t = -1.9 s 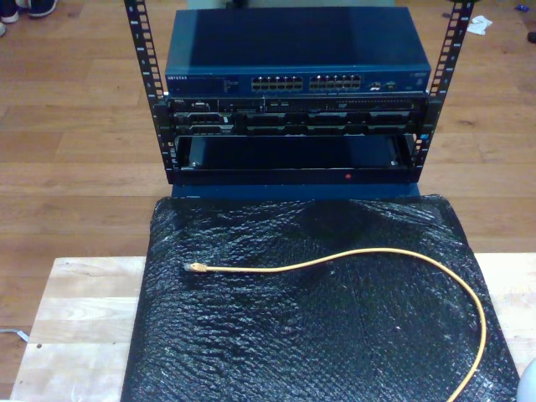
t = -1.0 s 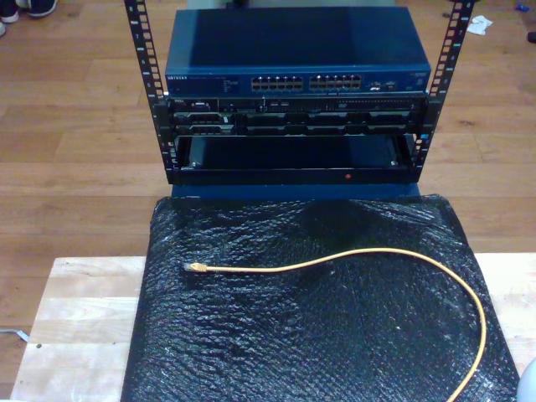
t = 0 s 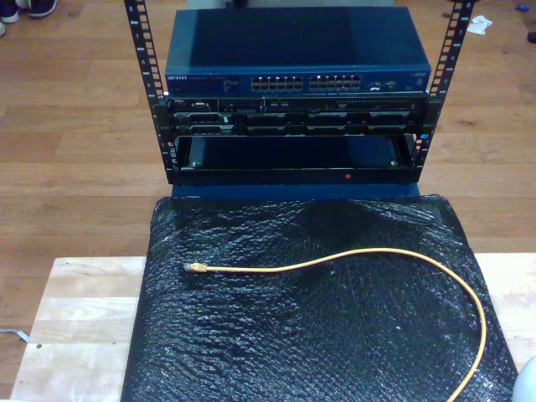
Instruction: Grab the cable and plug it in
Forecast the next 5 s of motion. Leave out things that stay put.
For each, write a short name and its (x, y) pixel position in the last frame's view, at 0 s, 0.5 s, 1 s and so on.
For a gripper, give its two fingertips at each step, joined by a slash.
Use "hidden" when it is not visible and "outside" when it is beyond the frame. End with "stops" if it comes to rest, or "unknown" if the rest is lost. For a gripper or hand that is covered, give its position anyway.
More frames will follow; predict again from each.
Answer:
robot's left gripper: outside outside outside outside outside outside outside (23, 396)/outside (48, 371)/outside (85, 345)/outside (102, 334)/(82, 395)
robot's right gripper: outside outside outside outside outside outside outside outside outside outside (458, 157)/(450, 112)

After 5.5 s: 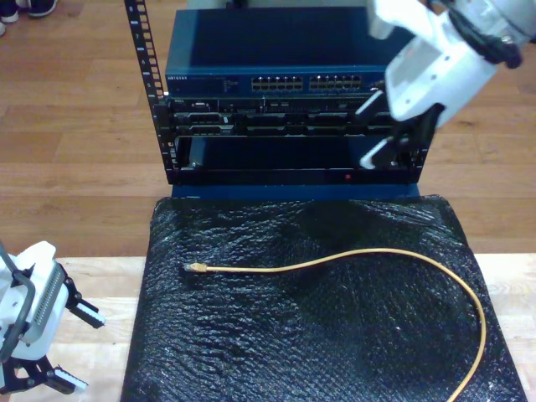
robot's right gripper: (376, 162)/(372, 119) (318, 180)/(315, 137) (294, 205)/(293, 162) (262, 238)/(263, 193) (222, 269)/(233, 222) (210, 278)/(222, 235) (213, 278)/(220, 247) (214, 277)/(219, 253) (210, 267)/(214, 252) (209, 271)/(212, 257) (214, 267)/(215, 259)

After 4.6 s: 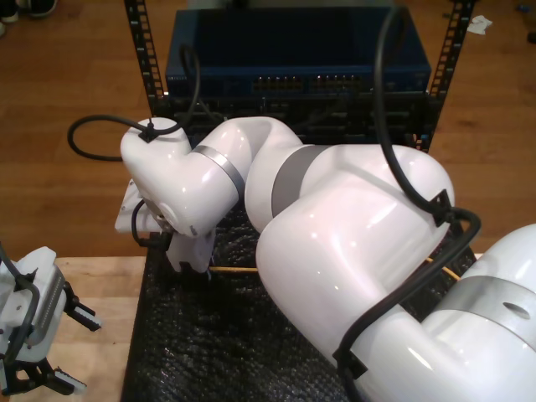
yellow ethernet cable: (381, 250) (381, 250) (385, 249) (393, 248) (407, 249) (438, 259) (449, 270) (452, 281) (453, 287) (451, 290) (449, 293)
robot's left gripper: (93, 327)/(75, 384) (93, 327)/(75, 384) (92, 327)/(75, 384) (94, 328)/(76, 385) (96, 321)/(76, 379) (146, 293)/(131, 346) (218, 247)/(210, 298) (254, 216)/(250, 266) (296, 220)/(288, 272) (301, 201)/(297, 253) (301, 205)/(296, 251)
robot's right gripper: (210, 272)/(213, 259) (214, 267)/(215, 260) (212, 264)/(212, 258) (210, 254)/(209, 248) (249, 246)/(249, 241) (306, 231)/(305, 226) (338, 232)/(337, 226) (350, 230)/(350, 224) (350, 232)/(350, 225) (349, 238)/(348, 232) (345, 242)/(345, 236)

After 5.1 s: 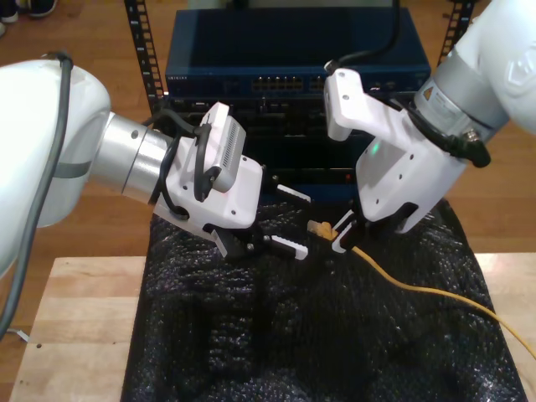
yellow ethernet cable: (448, 294) (446, 296) (445, 297) (445, 297) (445, 297) (443, 296) (434, 292) (426, 292) (420, 301) (410, 303) (403, 294)
robot's left gripper: (301, 207)/(297, 251) (303, 212)/(298, 252) (305, 221)/(302, 250) (306, 227)/(304, 247) (307, 234)/(306, 243) (304, 233)/(303, 239) (291, 230)/(291, 236) (278, 223)/(277, 228) (270, 229)/(269, 233) (254, 228)/(251, 230) (245, 215)/(241, 216)
robot's right gripper: (344, 244)/(344, 238) (337, 255)/(336, 249) (337, 253)/(336, 247) (337, 251)/(336, 245) (337, 251)/(336, 245) (340, 255)/(337, 235) (351, 244)/(346, 190) (360, 228)/(354, 168) (360, 225)/(354, 163) (363, 185)/(355, 115) (327, 175)/(314, 93)

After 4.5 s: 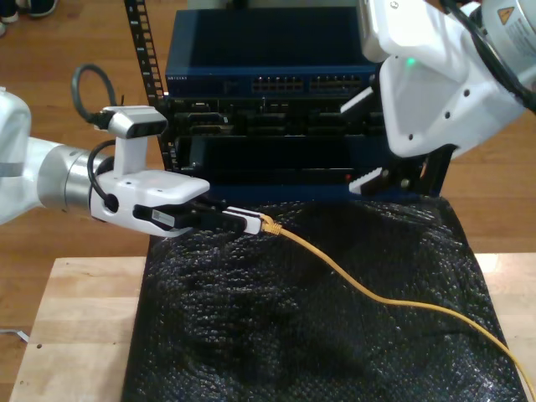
yellow ethernet cable: (410, 303) (403, 294) (395, 285) (381, 273) (375, 271) (371, 272) (368, 273) (365, 273) (364, 274) (361, 276) (360, 275)
robot's left gripper: (254, 228)/(251, 230) (245, 215)/(241, 216) (232, 196)/(228, 198) (213, 177)/(208, 178) (205, 171)/(199, 172) (201, 173)/(195, 173) (198, 173)/(191, 172) stops
robot's right gripper: (363, 185)/(355, 115) (327, 175)/(314, 93) (271, 193)/(256, 106) (238, 202)/(219, 117) (236, 193)/(221, 116) (232, 185)/(222, 132) (230, 181)/(223, 141) (228, 177)/(223, 144) (226, 178)/(221, 146) (222, 179)/(217, 150) (221, 179)/(217, 156)

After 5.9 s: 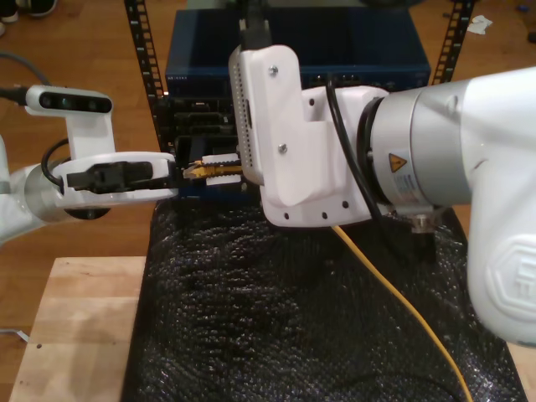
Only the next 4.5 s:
yellow ethernet cable: (365, 261) (370, 247) (417, 220) (462, 239) (469, 256) (471, 271) (473, 275) (475, 281) (475, 285) (476, 286)
robot's left gripper: (207, 176)/(166, 176) (214, 174)/(154, 174) (223, 161)/(184, 164) (197, 187)/(184, 201) (122, 197)/(117, 227) (53, 237)/(40, 281) outside outside outside outside
robot's right gripper: (218, 175)/(216, 165) (235, 151)/(234, 141) (315, 130)/(317, 121) (374, 153)/(375, 145) (380, 175)/(381, 168) (388, 197)/(390, 191) (394, 213)/(395, 207) (400, 222)/(401, 217) (398, 230)/(399, 225) (398, 233)/(399, 228)

